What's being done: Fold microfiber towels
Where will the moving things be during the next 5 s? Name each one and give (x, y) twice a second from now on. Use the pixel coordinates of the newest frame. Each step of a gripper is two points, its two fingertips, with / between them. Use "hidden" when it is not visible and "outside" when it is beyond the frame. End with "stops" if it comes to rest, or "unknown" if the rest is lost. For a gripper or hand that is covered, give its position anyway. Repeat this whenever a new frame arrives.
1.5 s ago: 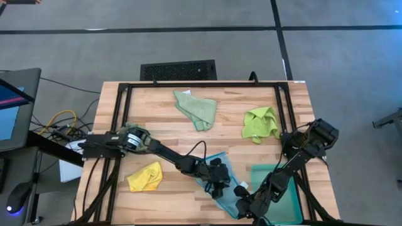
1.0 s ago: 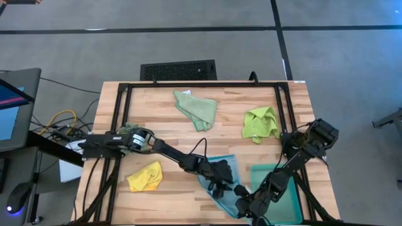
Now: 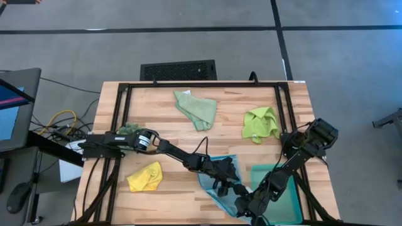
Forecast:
blue microfiber towel: (224, 185) (219, 182) (213, 180) (207, 178) (206, 179) (206, 179) (205, 179) (206, 178) stops
robot's left gripper: (237, 181)/(237, 187) (228, 173)/(228, 173) (212, 162)/(212, 162) (216, 180)/(216, 180) (216, 181)/(216, 181) (216, 183)/(215, 185) (216, 179)/(215, 187) (216, 178)/(215, 186) (215, 178)/(214, 186) (215, 172)/(215, 180) (216, 169)/(216, 177)
robot's right gripper: (237, 217)/(237, 217) (232, 205)/(232, 205) (219, 182)/(219, 181) (217, 185)/(217, 185) (217, 185)/(217, 184) (218, 183)/(218, 181) (218, 184)/(218, 183) (218, 184)/(218, 183) (225, 189)/(225, 188) (228, 192)/(228, 191) (225, 188)/(225, 187)

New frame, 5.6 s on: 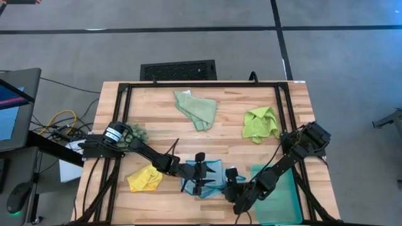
blue microfiber towel: (209, 179) (209, 179) (208, 179) (208, 178) (207, 177) (208, 171) stops
robot's left gripper: (215, 173)/(215, 180) (215, 173)/(215, 180) (215, 173)/(215, 180) (215, 173)/(214, 180) (208, 161)/(208, 168) (202, 148)/(204, 155) stops
robot's right gripper: (222, 192)/(221, 189) (226, 201)/(223, 192) (223, 194)/(222, 188) (220, 188)/(220, 184) (218, 187)/(218, 187) (220, 193)/(220, 192) (222, 192)/(222, 191) (222, 187)/(222, 186) (220, 194)/(220, 192) (223, 199)/(223, 191) (225, 201)/(222, 191)

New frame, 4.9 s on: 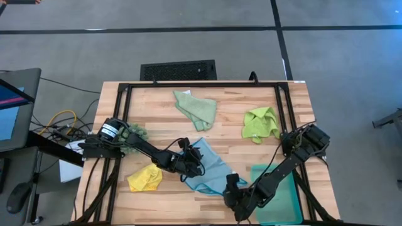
robot's left gripper: (200, 148)/(202, 154) (202, 150)/(204, 157) (215, 173)/(215, 180) (223, 184)/(221, 192) (221, 189)/(219, 197) (221, 190)/(220, 194) (221, 190)/(221, 193) (223, 188)/(221, 195) (222, 190)/(221, 196) (222, 193)/(222, 193) (224, 191)/(224, 191)
robot's right gripper: (225, 202)/(223, 191) (226, 198)/(224, 191) (230, 193)/(229, 187) (230, 193)/(229, 187) (230, 193)/(229, 187) (229, 195)/(228, 189) (225, 198)/(224, 193) stops

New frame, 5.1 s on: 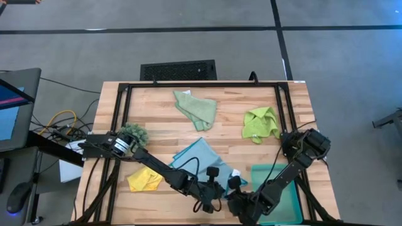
robot's left gripper: (225, 191)/(225, 191) (225, 193)/(225, 193) (223, 195)/(223, 195) (223, 195)/(223, 195) (222, 195)/(222, 195) (218, 204)/(218, 204) (214, 213)/(214, 213) (214, 209)/(214, 209) (205, 196)/(205, 196) (199, 191)/(199, 191) (193, 185)/(193, 185)
robot's right gripper: (226, 197)/(226, 197) (226, 194)/(226, 193) (224, 196)/(224, 195) (224, 198)/(223, 196) (228, 199)/(227, 194) (229, 198)/(228, 194) (228, 206)/(226, 199) (229, 208)/(225, 202) (227, 206)/(225, 203) (222, 206)/(221, 204) (218, 209)/(218, 208)

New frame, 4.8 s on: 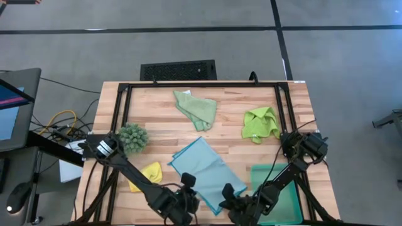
blue microfiber towel: (208, 176) (207, 176) (207, 177) (207, 177) (207, 177) (208, 177) (209, 177) (210, 172) (209, 166) (209, 168) (208, 170)
robot's left gripper: (196, 191)/(196, 191) (188, 177)/(188, 177) (177, 160)/(177, 160) (167, 155)/(169, 158) (166, 162)/(169, 169) (170, 164)/(171, 165) (179, 159)/(179, 159) (186, 124)/(186, 124) (197, 111)/(197, 111) (185, 127)/(185, 127) (172, 150)/(172, 150)
robot's right gripper: (220, 205)/(220, 205) (218, 214)/(218, 213) (218, 210)/(217, 209) (220, 209)/(219, 208) (220, 209)/(219, 208) (219, 208)/(219, 207) (218, 205)/(217, 204) (224, 180)/(224, 180) (239, 160)/(239, 159) (233, 175)/(233, 175) (226, 185)/(226, 185)

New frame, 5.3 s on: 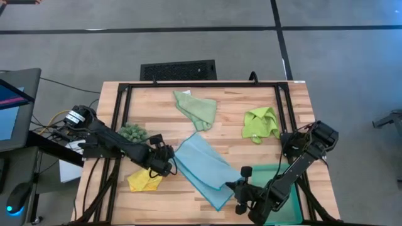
robot's left gripper: (169, 152)/(169, 152) (171, 157)/(171, 157) (169, 148)/(169, 148) (165, 154)/(165, 154) (165, 156)/(165, 156) (168, 155)/(168, 155) (170, 144)/(170, 144) (167, 154)/(167, 154) (164, 157)/(164, 157) (165, 157)/(167, 162) (170, 150)/(172, 154)

